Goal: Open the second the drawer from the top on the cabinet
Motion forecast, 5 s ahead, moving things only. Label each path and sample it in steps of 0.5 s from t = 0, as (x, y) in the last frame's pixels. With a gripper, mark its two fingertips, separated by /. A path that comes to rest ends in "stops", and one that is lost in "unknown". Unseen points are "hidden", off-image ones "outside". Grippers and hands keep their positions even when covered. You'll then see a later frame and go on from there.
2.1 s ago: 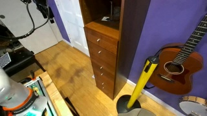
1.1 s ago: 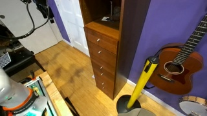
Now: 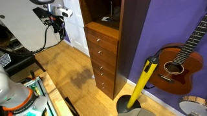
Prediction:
gripper: (62, 40)/(56, 33) (65, 42)/(59, 37) (77, 52)/(72, 49) (84, 56)/(79, 53) (88, 54)/(82, 51) (94, 55)/(86, 52) (96, 57)/(89, 53) (98, 56)/(92, 53) (100, 55)/(93, 52) (100, 55)/(96, 53) (101, 54)/(97, 53)

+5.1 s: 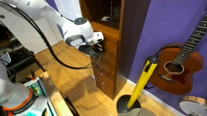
wooden drawer with silver knob: (102, 57) (102, 57) (101, 57) (98, 59) (96, 61) (94, 62) (93, 62) stops
grey pouch with black strap: hidden hidden hidden (103, 54) (100, 57) (98, 59) (97, 59) (96, 60) stops
gripper: (100, 54)/(97, 53) (99, 54)/(98, 53) (98, 55)/(97, 54) (94, 58)/(92, 57) (89, 62)/(88, 61) (84, 64)/(84, 64) (82, 66)/(81, 65) (74, 72)/(71, 69) (76, 65)/(71, 61) (84, 53)/(78, 51) (91, 53)/(84, 51)

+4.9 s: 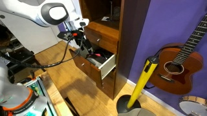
gripper: (91, 53)/(84, 50) (91, 53)/(84, 50) (93, 54)/(86, 52) (95, 57)/(88, 53) (95, 58)/(88, 55) (94, 60)/(87, 57) (94, 62)/(87, 59) (93, 63)/(89, 62) (91, 63)/(91, 62) (92, 59)/(92, 59) (94, 58)/(92, 57)

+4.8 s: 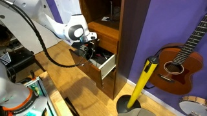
gripper: (93, 58)/(92, 57) (95, 58)/(91, 57) (97, 57)/(91, 56) (98, 60)/(92, 58) (99, 59)/(93, 58) (99, 60)/(94, 59) (98, 62)/(97, 61) (98, 62)/(98, 62) (98, 60)/(97, 60) (96, 57)/(96, 57) (96, 56)/(93, 55)

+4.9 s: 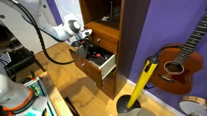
grey pouch with black strap: (96, 61) (96, 61) (96, 61) (96, 62) (96, 62) (97, 61) (97, 60) (97, 58) (96, 56) (94, 55) (92, 53)
gripper: (96, 55)/(93, 55) (96, 58)/(91, 57) (97, 61)/(92, 60) (98, 62)/(93, 61) (98, 64)/(95, 63) (97, 63)/(96, 63) (97, 60)/(97, 60) (97, 56)/(97, 56) (96, 53)/(96, 53) (93, 53)/(93, 53) (90, 51)/(90, 51)

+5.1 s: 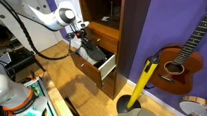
grey pouch with black strap: (92, 53) (91, 47) (89, 41) (88, 35) (92, 29) (97, 26) (103, 24) (106, 24) (107, 24) stops
gripper: (90, 51)/(90, 51) (89, 46)/(89, 46) (87, 41)/(87, 41) (87, 32)/(87, 32) (89, 25)/(89, 25) (95, 23)/(95, 23) (100, 22)/(100, 22) (103, 21)/(102, 22) (102, 16)/(96, 21) (98, 12)/(90, 19) (92, 14)/(84, 18)

